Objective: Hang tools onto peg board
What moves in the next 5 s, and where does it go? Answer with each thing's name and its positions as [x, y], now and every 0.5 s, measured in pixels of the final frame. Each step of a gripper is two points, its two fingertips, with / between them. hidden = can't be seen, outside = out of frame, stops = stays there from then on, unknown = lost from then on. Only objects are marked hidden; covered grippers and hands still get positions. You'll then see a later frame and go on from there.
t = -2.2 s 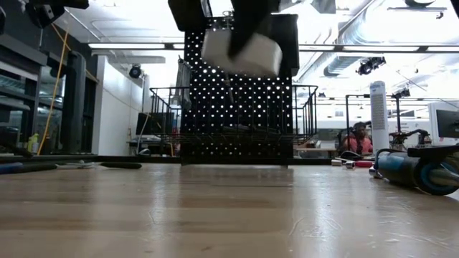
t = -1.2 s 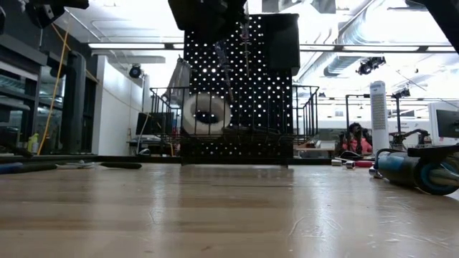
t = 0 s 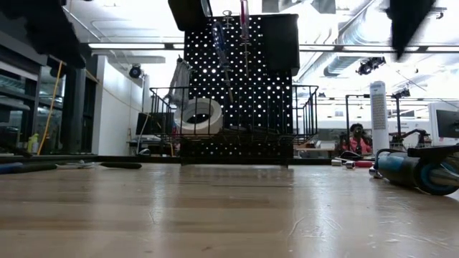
chrome socket wrench: [377, 172] [377, 172] [377, 172] [377, 172] [377, 172] [377, 172] [372, 172] [366, 172] stops
robot's left gripper: [85, 67]/[80, 48] [99, 69]/[103, 47] [86, 92]/[91, 73] [86, 98]/[88, 78] [86, 98]/[89, 78] [91, 93]/[95, 71] [92, 93]/[96, 71] [94, 94]/[100, 72] [88, 94]/[93, 71] stops
robot's right gripper: [394, 65]/[397, 74] [425, 78]/outside [408, 93]/[455, 103] [435, 162]/outside [446, 177]/outside [445, 179]/outside [444, 185]/outside [429, 182]/[456, 184] [432, 190]/[458, 192] [438, 195]/outside [452, 199]/outside

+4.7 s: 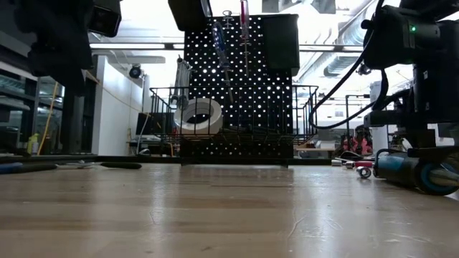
robot's left gripper: [85, 94]/[91, 70] [85, 94]/[92, 70] [85, 94]/[91, 70] [87, 94]/[93, 70] [86, 94]/[94, 69] [127, 44]/[132, 3] [144, 22]/outside [146, 22]/outside [147, 22]/outside [141, 14]/outside [134, 8]/outside
robot's right gripper: [440, 196]/outside [450, 196]/[457, 196] [366, 116]/[370, 117] outside outside outside outside outside outside outside outside

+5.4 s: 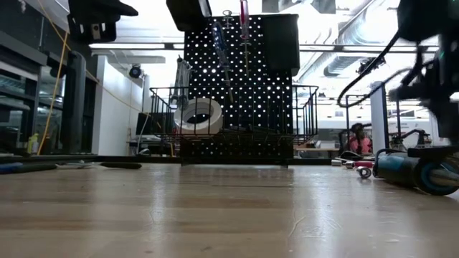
robot's left gripper: [137, 10]/outside [138, 12]/outside outside outside outside outside outside outside outside outside outside
robot's right gripper: [458, 159]/outside outside [382, 122]/[384, 122] outside outside outside outside [363, 72]/[382, 74] [416, 144]/[433, 138] [427, 174]/[435, 167] [437, 191]/[448, 184]

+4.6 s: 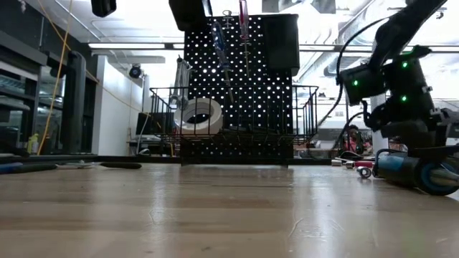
robot's right gripper: [429, 178]/[438, 172] [432, 188]/[439, 185] [394, 148]/[396, 148] outside outside outside outside [310, 29]/[326, 39] [376, 140]/[405, 143] [382, 165]/[400, 168] [389, 183]/[402, 184]

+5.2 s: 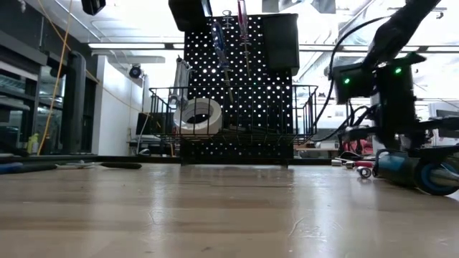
robot's left gripper: outside outside [143, 19]/[150, 4] [171, 45]/[175, 32] [186, 62]/[188, 49] stops
robot's right gripper: [402, 180]/[405, 180] [338, 67]/[339, 67] outside outside outside outside outside outside outside/[320, 5] [379, 89]/[405, 89] [404, 165]/[435, 157]

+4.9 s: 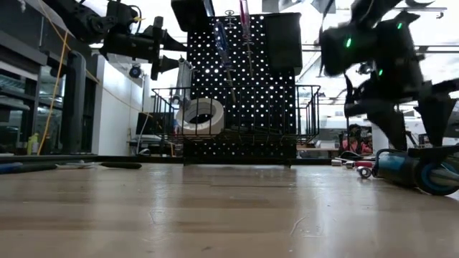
white tape roll: [200, 118] [216, 117] [220, 116] [204, 117] [188, 118] [184, 118] stops
blue and black power tool: [420, 171] [420, 171] [420, 171] [420, 171] [420, 171] [430, 171] hidden hidden hidden hidden hidden
robot's right gripper: [404, 164]/[435, 156] [396, 146]/[427, 141] [378, 152]/[407, 148] [340, 158]/[366, 161] [296, 164]/[322, 173] [355, 170]/[379, 180] outside [410, 108]/[444, 111] [368, 114]/[395, 118] [337, 149]/[358, 152] [318, 152]/[332, 152]

